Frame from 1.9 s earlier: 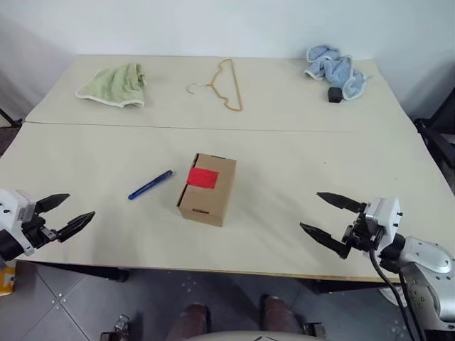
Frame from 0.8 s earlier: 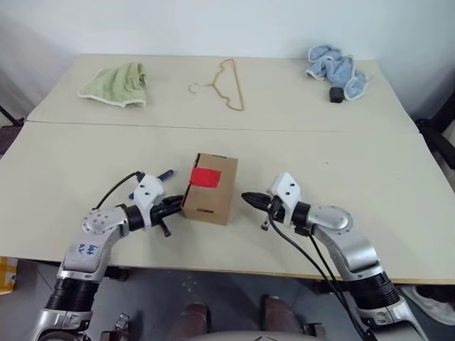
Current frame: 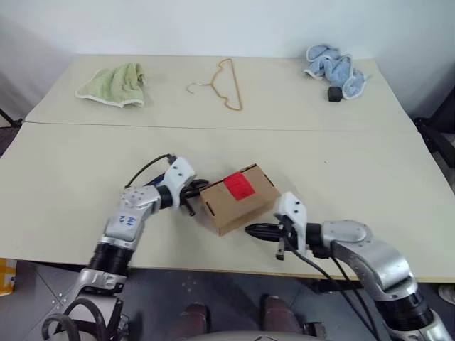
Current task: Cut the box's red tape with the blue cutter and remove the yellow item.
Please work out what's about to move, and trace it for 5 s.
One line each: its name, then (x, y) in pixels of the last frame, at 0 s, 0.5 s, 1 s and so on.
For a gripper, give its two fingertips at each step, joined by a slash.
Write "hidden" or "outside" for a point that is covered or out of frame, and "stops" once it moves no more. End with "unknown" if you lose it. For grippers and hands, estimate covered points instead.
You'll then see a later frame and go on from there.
cardboard box with red tape: (239, 200) (245, 197) (250, 197) (249, 197) (257, 188) (273, 192) (267, 190) (263, 188) (265, 189) (263, 189) (261, 189)
left gripper: (210, 184)/(208, 181) (216, 182)/(213, 179) (227, 174)/(224, 171) (225, 196)/(223, 193) (240, 203)/(237, 200) (256, 210)/(254, 206) (250, 208)/(248, 205) (204, 221)/(197, 208) (104, 233)/(85, 219) (107, 212)/(87, 195) (142, 200)/(131, 183)
right gripper: (245, 229)/(247, 227) (263, 224)/(265, 221) (273, 235)/(275, 232) (283, 202)/(285, 199) (279, 179)/(281, 176) (294, 187)/(296, 184) (289, 186)/(291, 183) (310, 194)/(316, 183) (309, 224)/(317, 188) (306, 238)/(314, 190) (303, 240)/(314, 193)

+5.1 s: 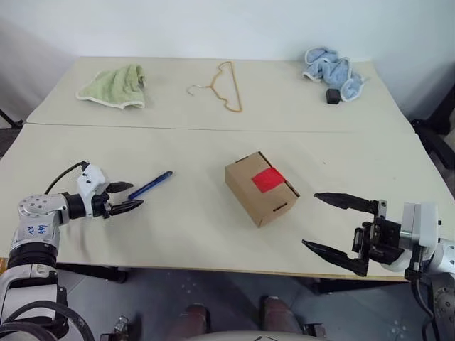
blue cutter: (151, 185) (159, 185) (209, 239) (237, 249) (240, 249) (241, 249) (231, 243) (248, 232) (253, 227) (255, 226) (257, 226)
left gripper: (144, 201)/(134, 185) (149, 197)/(147, 193) (192, 244)/(193, 237) (220, 251)/(220, 245) (223, 251)/(223, 246) (225, 251)/(224, 245) (216, 246)/(217, 238) (230, 232)/(230, 226) (235, 229)/(235, 223) stops
right gripper: (301, 241)/(314, 195) (300, 236)/(314, 191) (273, 274)/(277, 227) (261, 256)/(264, 249) (253, 250)/(254, 247) (240, 248)/(242, 245) (271, 249)/(274, 233) (262, 243)/(276, 227) (255, 230)/(263, 225) (254, 228)/(259, 224) (253, 225)/(256, 222)

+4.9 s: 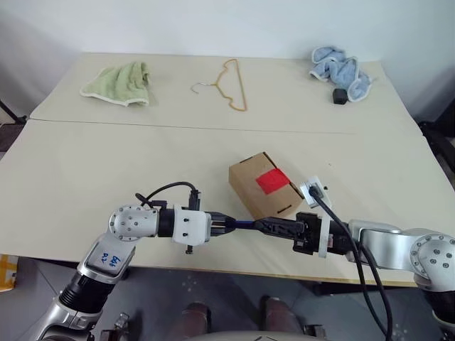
blue cutter: (256, 226) (259, 226) (274, 219) (303, 178) (313, 151) (311, 155) (310, 158) (308, 157) (306, 161) (304, 162) (299, 157)
left gripper: (237, 227)/(237, 222) (232, 237)/(231, 215) (220, 230)/(219, 202) (237, 193)/(236, 180) (252, 173)/(251, 169) (258, 176)/(257, 172) (263, 179)/(262, 175) (264, 180)/(263, 176) (264, 180)/(263, 176) (265, 180)/(264, 177) (268, 181)/(267, 177)
right gripper: (252, 225)/(255, 222) (260, 226)/(263, 223) (279, 218)/(281, 215) (303, 177)/(305, 174) (310, 150)/(313, 147) (309, 154)/(312, 151) (309, 158)/(311, 155) (306, 157)/(308, 154) (305, 161)/(307, 158) (303, 161)/(305, 158) (298, 156)/(299, 153)

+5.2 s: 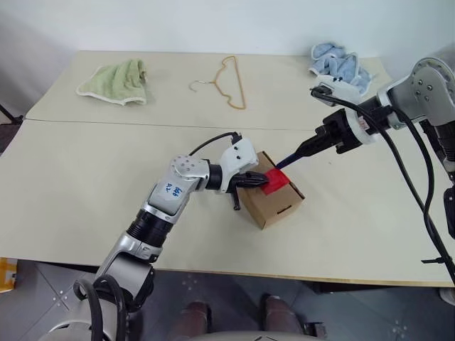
blue cutter: (296, 156) (302, 159) (299, 160) (303, 165) (314, 179) (318, 186) (320, 191) (348, 183) (369, 169) (363, 179) (358, 182)
left gripper: (269, 181)/(268, 178) (272, 183)/(270, 180) (270, 183)/(269, 180) (271, 184)/(270, 181) (273, 186)/(272, 183) (274, 188)/(272, 184) (274, 188)/(272, 184) (265, 177)/(264, 173) (248, 169)/(247, 166) (205, 189)/(204, 185) (206, 199)/(204, 196)
right gripper: (296, 153)/(297, 151) (301, 158)/(302, 156) (298, 159)/(299, 156) (303, 169)/(303, 166) (316, 193)/(317, 189) (319, 203)/(321, 200) (321, 208)/(323, 205) (350, 202)/(353, 199) (372, 189)/(377, 185) (357, 190)/(370, 184) (319, 185)/(328, 178)

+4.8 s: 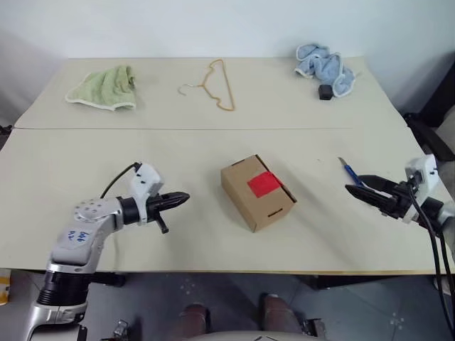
cardboard box with red tape: (258, 193) (260, 193) (231, 200) (221, 204) (219, 205) (221, 205) (224, 205) (230, 205) (230, 207) stops
left gripper: (190, 197)/(188, 194) (230, 202)/(228, 198) (206, 207)/(204, 204) (190, 214)/(188, 210) (209, 195)/(208, 192) (217, 193)/(216, 189) (221, 196)/(219, 193) (223, 200)/(222, 196) (222, 202)/(220, 198) stops
right gripper: (345, 185)/(358, 176) (281, 183)/(283, 180) (250, 203)/(252, 199) (260, 208)/(262, 205) (246, 204)/(260, 195) (242, 204)/(255, 196) (243, 205)/(251, 199) (245, 208)/(249, 205) (255, 209)/(257, 207) (262, 195)/(264, 193) (242, 205)/(245, 202)

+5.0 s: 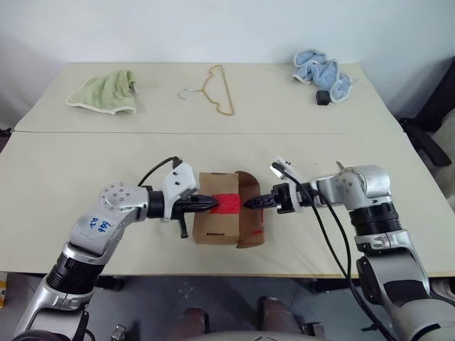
cardboard box with red tape: (228, 209) (227, 209) (246, 205) (277, 196) (309, 188) (296, 187) (294, 188) (288, 192) (282, 195) (277, 196) (283, 197)
blue cutter: (355, 186) (352, 186) (356, 187) (362, 188) (369, 189) (371, 190) (363, 187) (369, 189) (365, 187) (360, 185) (359, 185)
left gripper: (219, 204)/(218, 200) (218, 204)/(216, 200) (232, 201)/(230, 197) (255, 195)/(253, 192) (279, 190)/(277, 187) (258, 195)/(256, 192) (256, 194)/(254, 191) (254, 202)/(252, 199) (249, 198)/(247, 195) (263, 194)/(262, 191) (257, 199)/(256, 195)
right gripper: (242, 205)/(245, 202) (241, 207)/(243, 204) (259, 202)/(260, 199) (289, 192)/(291, 189) (319, 183)/(321, 180) (299, 175)/(301, 172) (298, 175)/(299, 173) (284, 178)/(286, 175) (277, 182)/(278, 179) (270, 183)/(271, 180) (295, 184)/(297, 182)

